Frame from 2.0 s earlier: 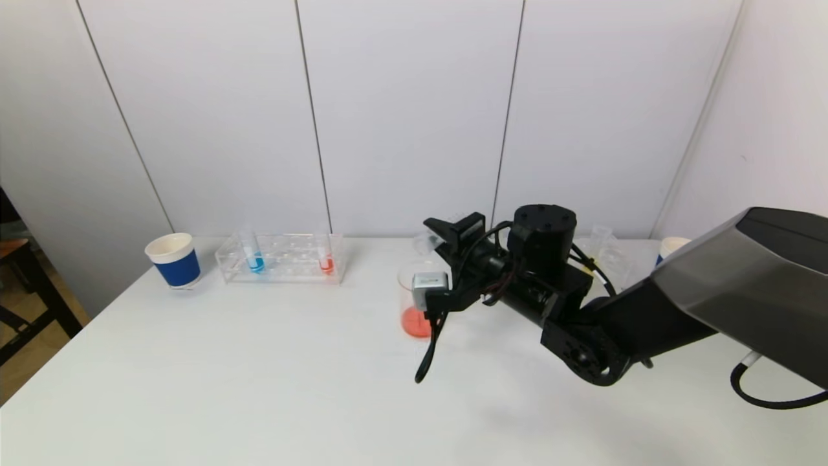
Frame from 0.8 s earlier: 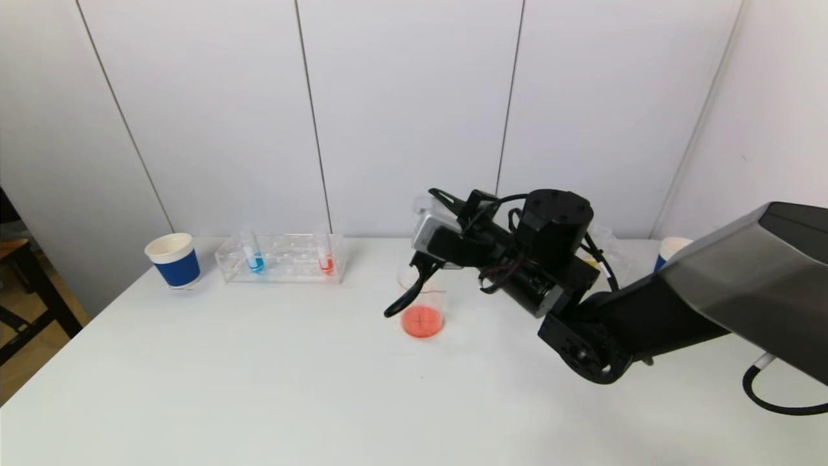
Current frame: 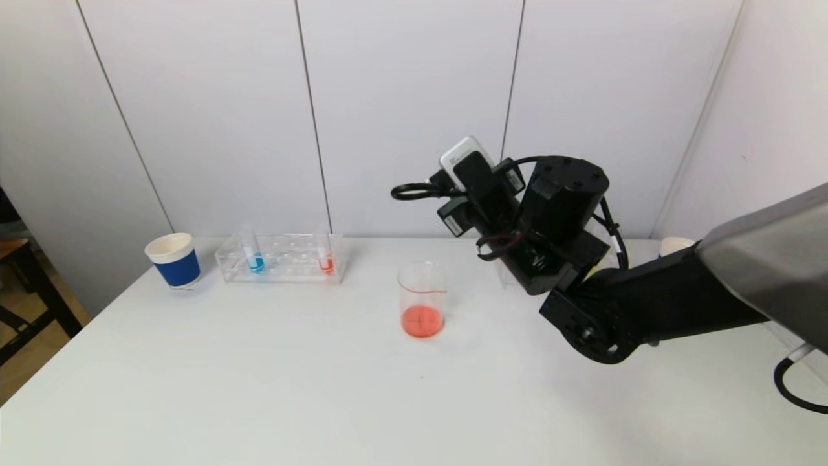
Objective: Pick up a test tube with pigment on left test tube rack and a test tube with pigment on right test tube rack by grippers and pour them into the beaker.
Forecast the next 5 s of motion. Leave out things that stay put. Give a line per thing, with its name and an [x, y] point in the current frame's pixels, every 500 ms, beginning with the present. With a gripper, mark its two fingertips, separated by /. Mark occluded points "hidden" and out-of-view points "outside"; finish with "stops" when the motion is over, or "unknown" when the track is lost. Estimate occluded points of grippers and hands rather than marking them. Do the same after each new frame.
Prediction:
clear test tube with red residue: hidden hidden [569, 136] [644, 115] [692, 121] [727, 137] [728, 161] [714, 187] [708, 205] [703, 224] [693, 237]
robot's right gripper: [449, 167]/[463, 157] [493, 137]/[510, 130] [559, 115]/[578, 112] [643, 90]/[663, 90] [690, 101]/[710, 103] [730, 116]/[751, 118] [733, 143]/[752, 145] [713, 167]/[730, 170] [709, 187]/[726, 189] [703, 204]/[719, 207] [695, 215]/[712, 218]

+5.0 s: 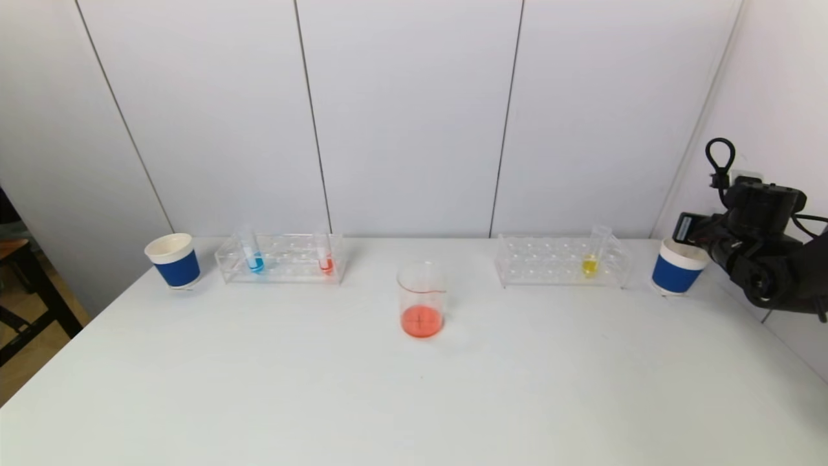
clear test tube with red residue: [693, 237] [690, 242] [690, 242] [687, 248] [685, 254] stops
robot's right gripper: [695, 215]/[712, 218] [693, 219]/[709, 223] [693, 220]/[709, 223] [687, 218]/[718, 224] [673, 213]/[735, 226] [675, 212]/[737, 225] [681, 208]/[745, 220] [706, 189]/[780, 201] [751, 165]/outside outside outside

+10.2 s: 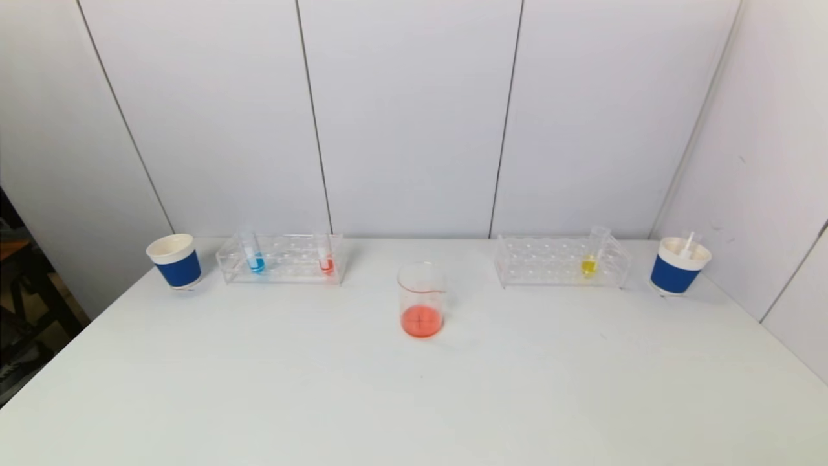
robot's left gripper: outside outside outside outside/[47, 269] [63, 242]/[145, 257] [89, 224]/[155, 236] [115, 225]/[171, 237] [143, 237]/[190, 253] [151, 241]/[196, 258] [175, 241]/[216, 259] [187, 237]/[231, 253]

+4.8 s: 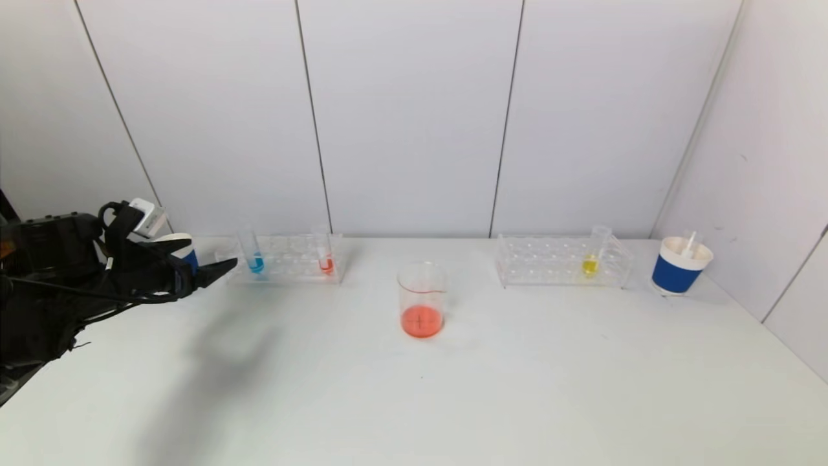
robot's left gripper: [185, 239]/[228, 256] [189, 236]/[232, 251] [195, 235]/[238, 247] [205, 236]/[248, 247] [207, 236]/[250, 245] [207, 236]/[250, 245] [205, 230]/[249, 238] [198, 223]/[243, 231] [180, 212]/[228, 218] [171, 208]/[221, 214] [169, 208]/[218, 213]

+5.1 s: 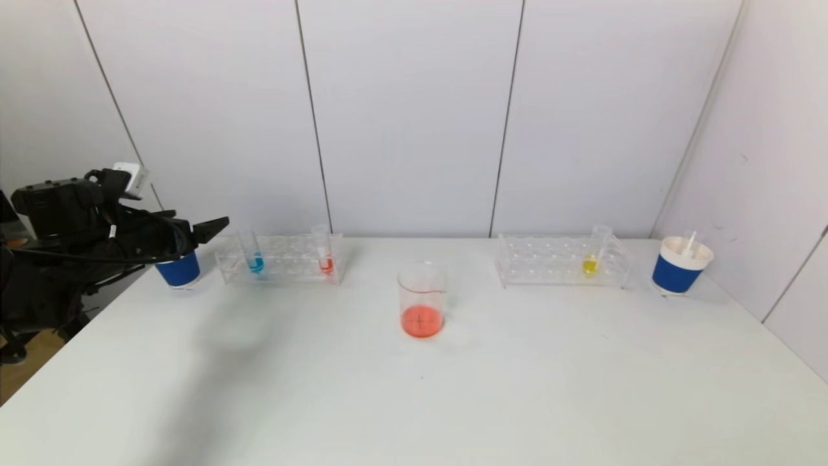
robot's left gripper: [170, 209]/[219, 213] [166, 211]/[215, 215] [165, 208]/[214, 211] [172, 207]/[206, 208] [195, 216]/[198, 216] [198, 211]/[201, 211] [186, 208]/[216, 210] [193, 214]/[234, 218] [207, 215]/[245, 221] [218, 224]/[255, 232] [220, 227]/[256, 235]

